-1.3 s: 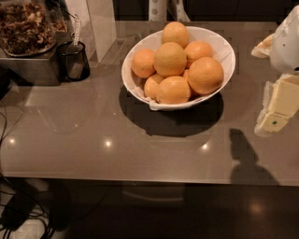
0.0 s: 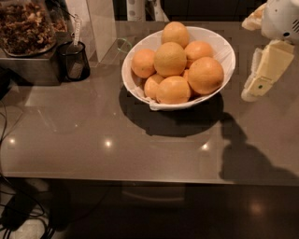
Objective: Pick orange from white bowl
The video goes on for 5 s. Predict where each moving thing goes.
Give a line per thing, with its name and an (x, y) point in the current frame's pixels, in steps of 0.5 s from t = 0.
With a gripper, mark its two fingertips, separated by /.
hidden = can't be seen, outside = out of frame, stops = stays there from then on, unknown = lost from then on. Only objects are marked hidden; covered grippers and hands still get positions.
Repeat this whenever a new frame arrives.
robot gripper: (246, 97)/(244, 25) (244, 95)/(244, 25) (227, 85)/(232, 24) (224, 86)/(230, 26) (217, 89)/(224, 32) (211, 92)/(218, 38) (210, 94)/(218, 42) (210, 95)/(218, 45) (207, 92)/(214, 52) (206, 90)/(211, 58) (206, 90)/(210, 60)

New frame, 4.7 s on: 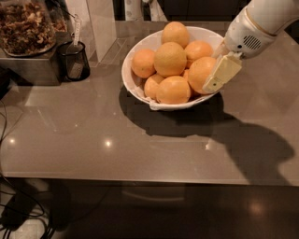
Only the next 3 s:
orange: (206, 76) (206, 76) (208, 73) (212, 68) (215, 63) (231, 67) (253, 78)
robot gripper: (206, 90)/(210, 60) (206, 90)/(210, 60) (208, 87)/(212, 57) (213, 83)/(215, 53) (217, 79)/(218, 49) (233, 85)/(233, 50) (253, 99)/(255, 58)

